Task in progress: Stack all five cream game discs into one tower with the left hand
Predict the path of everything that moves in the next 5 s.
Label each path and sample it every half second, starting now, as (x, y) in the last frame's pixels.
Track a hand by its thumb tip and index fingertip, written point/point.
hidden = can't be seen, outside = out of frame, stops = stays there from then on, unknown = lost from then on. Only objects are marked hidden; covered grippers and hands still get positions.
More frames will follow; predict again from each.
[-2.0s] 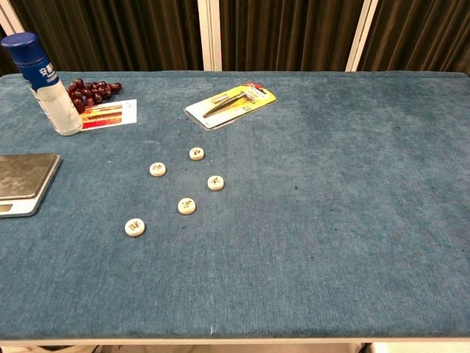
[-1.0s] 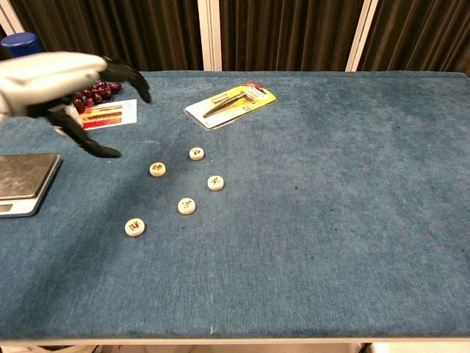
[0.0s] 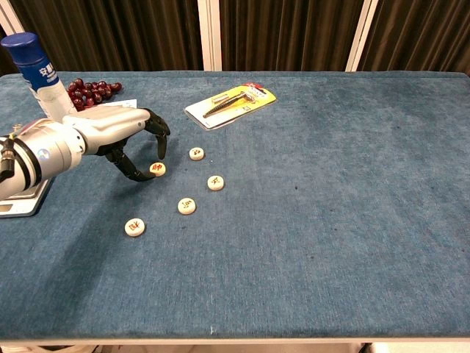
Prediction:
cream game disc with red character: (158, 169) (158, 169) (163, 166) (183, 146) (196, 145) (196, 147) stops
white robot hand with black fingers: (154, 175)/(162, 157) (155, 176)/(159, 163) (162, 172)/(164, 160) (182, 152)/(184, 139) (196, 151)/(198, 138) (196, 153)/(198, 141) (196, 154)/(198, 141) (194, 153)/(198, 142) (195, 152)/(201, 140) (208, 166)/(216, 146) (215, 186)/(227, 163)

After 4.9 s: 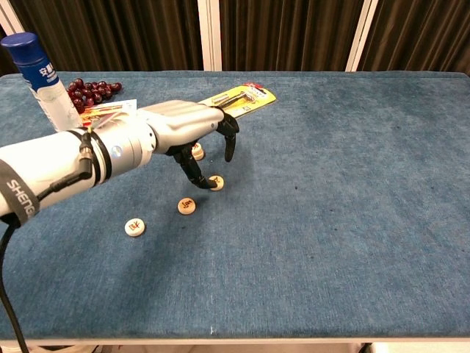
cream game disc with black character: (215, 183) (215, 183) (215, 183) (210, 149) (198, 145) (193, 142) (194, 142) (196, 146) (196, 146) hidden hidden
white robot hand with black fingers: (216, 185)/(228, 160) (212, 193)/(223, 171) (214, 191)/(220, 177) (210, 157)/(214, 143) (199, 152)/(203, 139) (194, 149)/(197, 137) (196, 148)/(197, 136) (197, 150)/(199, 138) (197, 155)/(200, 142) (198, 185)/(204, 166) (194, 207)/(202, 185)

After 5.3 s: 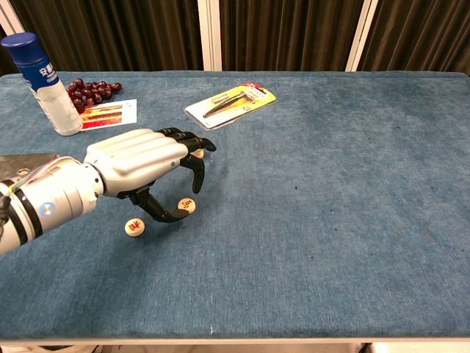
cream game disc with black character: (187, 206) (187, 206) (193, 182) (201, 146) (201, 132) (195, 137) (192, 138) stops
white robot hand with black fingers: (187, 213)/(195, 192) (185, 214)/(191, 197) (190, 190)/(196, 174) (198, 153)/(204, 138) (200, 138)/(203, 125) (194, 143)/(197, 131) (191, 143)/(193, 132) (191, 145)/(194, 133) (192, 143)/(197, 128) (160, 160)/(170, 135) (133, 207)/(146, 175)

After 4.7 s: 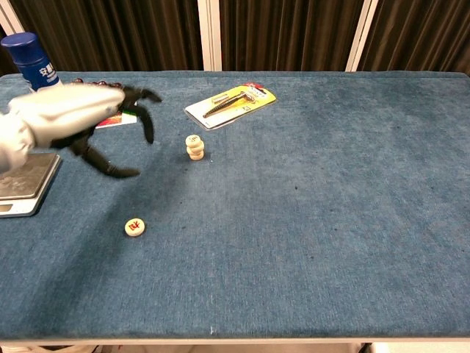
cream game disc with red character: (134, 227) (134, 227) (134, 227) (134, 227) (134, 227) (141, 190) (185, 132) (197, 129) (193, 132) stops
white robot hand with black fingers: (138, 173)/(151, 143) (129, 229)/(143, 197) (132, 237)/(143, 209) (134, 238)/(140, 219) (133, 236)/(137, 218) (139, 201)/(144, 182) (184, 139)/(187, 124) (198, 135)/(198, 122) (194, 138)/(194, 125) stops

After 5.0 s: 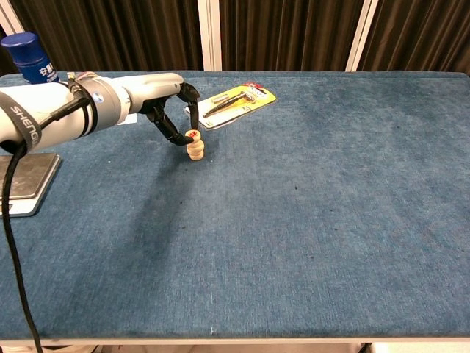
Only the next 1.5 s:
white robot hand with black fingers: (192, 140)/(195, 129) (176, 132)/(182, 116) (120, 130)/(129, 105) (51, 132)/(62, 101)

